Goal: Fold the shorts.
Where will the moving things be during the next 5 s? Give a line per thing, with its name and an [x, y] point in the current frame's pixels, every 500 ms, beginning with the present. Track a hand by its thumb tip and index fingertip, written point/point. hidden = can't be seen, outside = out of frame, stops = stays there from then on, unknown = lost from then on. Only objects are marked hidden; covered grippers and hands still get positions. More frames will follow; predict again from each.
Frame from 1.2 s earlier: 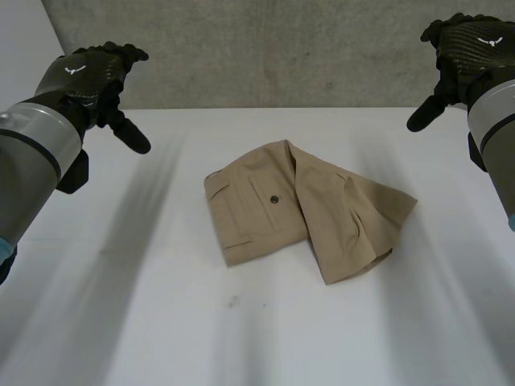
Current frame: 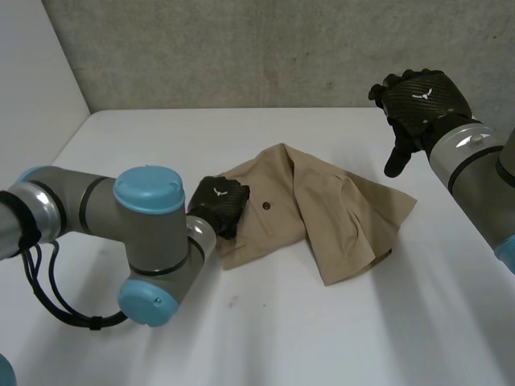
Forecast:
khaki shorts: [304, 213] [304, 213] [304, 213] [304, 213] [304, 213] [304, 213] [304, 213] [304, 212] [304, 211] [306, 207] [311, 199]
left black-gloved robot hand: [230, 234]/[245, 195] [215, 156]/[222, 147] [197, 137]/[203, 127] [189, 141]/[200, 92] [182, 142]/[196, 67] [182, 143]/[196, 66] [178, 140]/[190, 61] [167, 132]/[176, 51] [156, 123]/[162, 41] [150, 118]/[154, 35] [150, 119]/[154, 37]
right black-gloved robot hand: [390, 172]/[372, 96] [389, 176]/[371, 100] [385, 185]/[365, 113] [309, 221]/[288, 170] [256, 245]/[233, 209] [253, 250]/[229, 215] [251, 256]/[228, 220] [251, 258]/[227, 216] [251, 259]/[226, 211] [250, 244]/[226, 197] [249, 204]/[229, 170]

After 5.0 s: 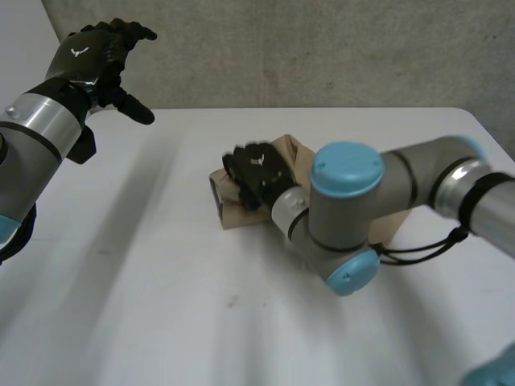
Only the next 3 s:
khaki shorts: [311, 199] [282, 153] [319, 194] [341, 219] [342, 220] [339, 216] [329, 208]
left black-gloved robot hand: [150, 119]/[154, 37] [86, 69]/[87, 0] [185, 157]/[198, 85] [271, 253]/[290, 179] [309, 305]/[325, 243] [272, 239]/[281, 204] [285, 253]/[287, 203]
right black-gloved robot hand: [249, 204]/[229, 170] outside outside [414, 195]/[387, 148] [428, 203]/[396, 174] [410, 161]/[395, 142] [378, 127]/[369, 104]

